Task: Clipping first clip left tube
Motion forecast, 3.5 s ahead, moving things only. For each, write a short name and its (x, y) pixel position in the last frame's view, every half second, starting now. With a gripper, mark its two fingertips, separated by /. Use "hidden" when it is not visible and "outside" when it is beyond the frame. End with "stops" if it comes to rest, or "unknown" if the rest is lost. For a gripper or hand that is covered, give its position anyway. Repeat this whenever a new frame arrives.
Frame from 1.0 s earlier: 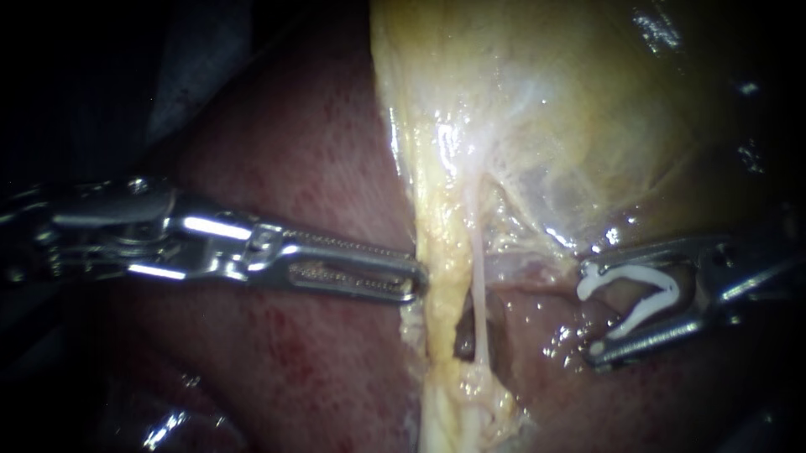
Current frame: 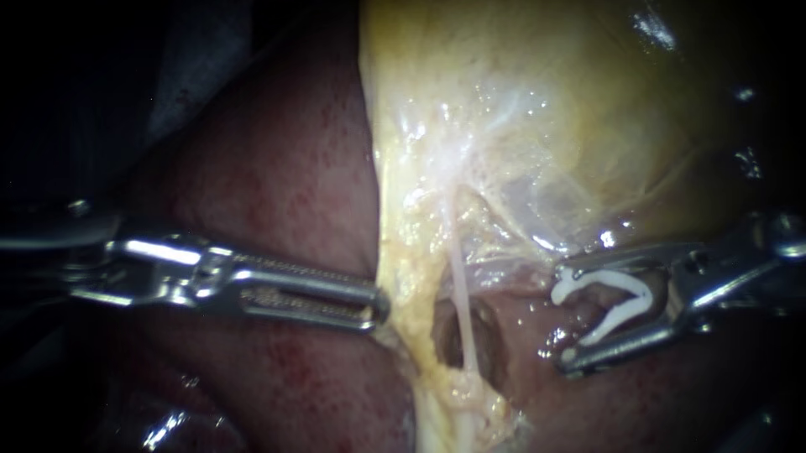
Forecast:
white surgical clip: (606, 307) (539, 338) (475, 365) (451, 371) (434, 381) (416, 392) (406, 390) (402, 379)
yellowish duct tube: (411, 305) (398, 308) (398, 311) stops
right gripper: (557, 274)/(563, 367) (494, 301)/(486, 396) (437, 331)/(426, 421) (416, 339)/(407, 423) (398, 352)/(391, 432) (381, 365)/(375, 441) (370, 372)/(367, 425) (364, 375)/(364, 393)

